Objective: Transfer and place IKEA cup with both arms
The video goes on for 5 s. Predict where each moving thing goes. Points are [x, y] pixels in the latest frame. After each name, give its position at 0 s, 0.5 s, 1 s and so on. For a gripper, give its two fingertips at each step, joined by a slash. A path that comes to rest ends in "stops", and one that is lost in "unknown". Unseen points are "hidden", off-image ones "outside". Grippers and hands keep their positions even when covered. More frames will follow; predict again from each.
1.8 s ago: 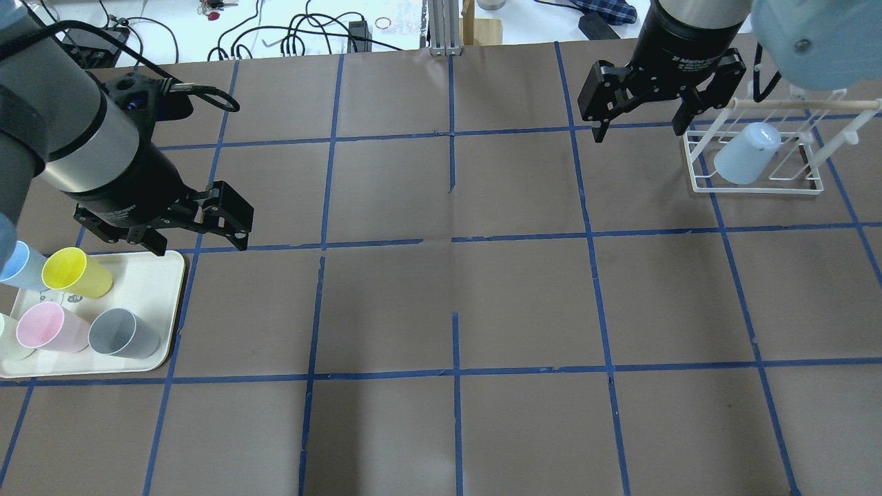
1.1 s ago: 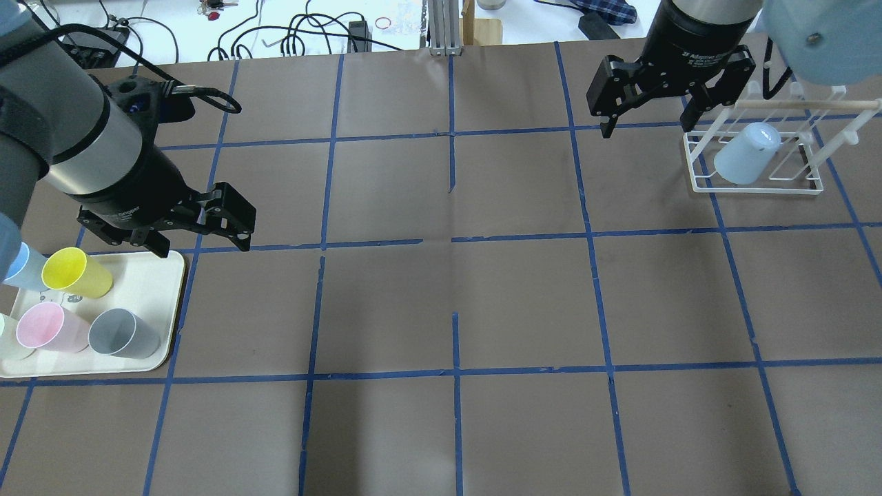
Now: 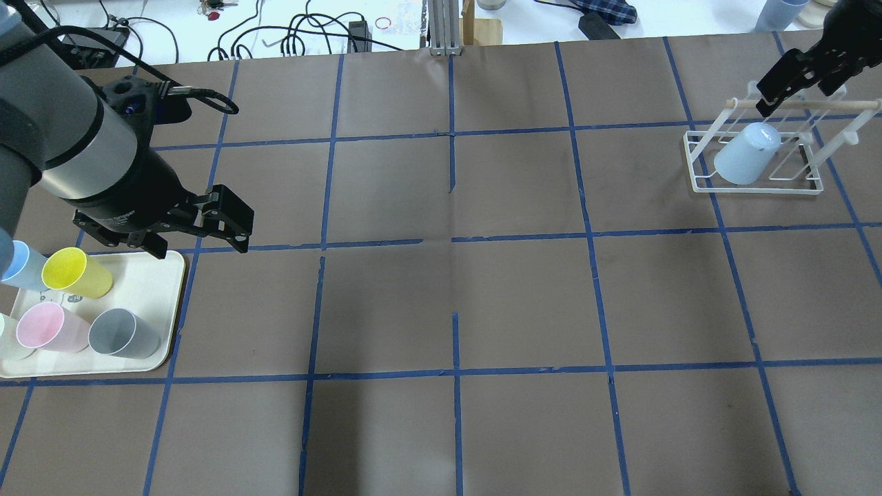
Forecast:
light blue cup: [747, 153] [747, 153] [747, 153] [747, 153] [747, 152] [749, 148] [761, 138] [765, 138] [724, 158] [659, 163] [614, 150]
robot's left gripper: [168, 251]/[242, 245] [168, 249]/[242, 244] [166, 246]/[240, 241] [167, 246]/[241, 240] [167, 247]/[241, 242] [167, 248]/[241, 242] [166, 245]/[240, 240] [165, 247]/[240, 241] [169, 245]/[243, 238] [239, 220]/[298, 203] [280, 211]/[324, 173]
robot's right gripper: [765, 113]/[823, 94] [757, 142]/[805, 122] [744, 151]/[789, 132] [736, 154]/[780, 137] [731, 158]/[774, 140] [734, 155]/[765, 143] [745, 142]/[777, 128] [766, 131]/[802, 117] [712, 156]/[740, 154] [650, 146]/[671, 168] [608, 124]/[620, 170]

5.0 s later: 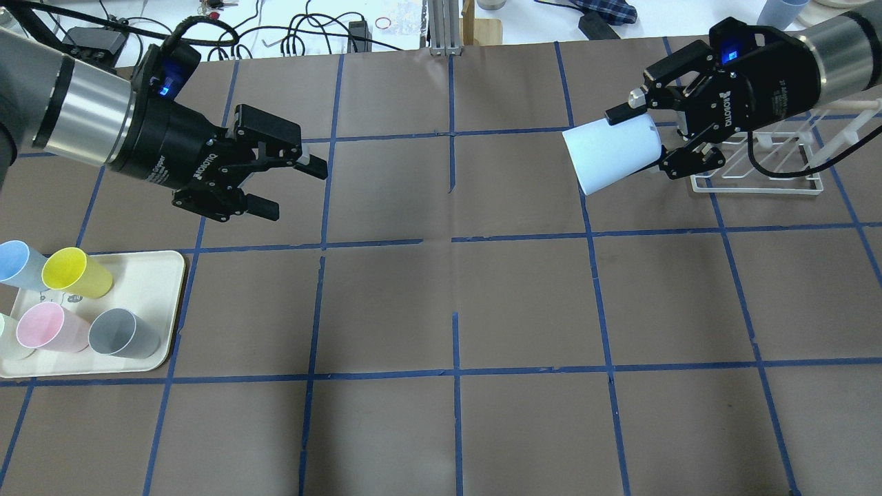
light blue cup: [613, 150] [550, 141] [489, 132] [465, 132] [444, 137] [433, 147] [432, 154] [431, 147] [428, 142] [372, 167] [282, 215]
robot's left gripper: [281, 210]/[325, 172] [347, 174]/[362, 108] [391, 155]/[386, 76] [423, 158]/[405, 72] [425, 144]/[401, 56] [431, 130]/[416, 71] [433, 124]/[423, 84] [432, 118]/[424, 87] [422, 99]/[422, 96] [378, 138]/[378, 135] [304, 196]/[305, 194]
robot's right gripper: [607, 124]/[619, 170] [536, 114]/[548, 169] [486, 95]/[498, 155] [461, 86]/[473, 148] [440, 99]/[456, 162] [430, 106]/[446, 168] [434, 91]/[455, 175] [438, 83]/[459, 170] [481, 56]/[496, 144] [544, 109]/[569, 174] [599, 181]/[650, 206]

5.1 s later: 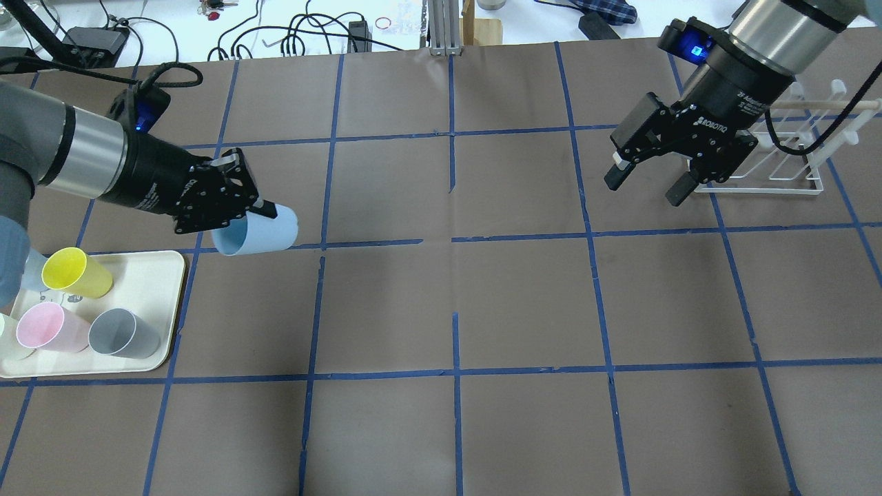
light blue cup: [255, 230] [158, 237] [97, 244] [112, 252] [122, 262] [126, 273] [133, 276] stops
robot's left gripper: [272, 214]/[273, 212] [145, 249]/[146, 249] [118, 237]/[120, 238] [133, 251]/[135, 252] [137, 264]/[139, 265] [140, 272]/[141, 272] [138, 270]/[154, 270] [89, 225]/[139, 223] [107, 176]/[173, 173] [172, 205]/[244, 207] [183, 228]/[255, 232]
robot's right gripper: [611, 188]/[668, 204] [605, 175]/[674, 174] [600, 143]/[671, 142] [589, 128]/[660, 126] stops

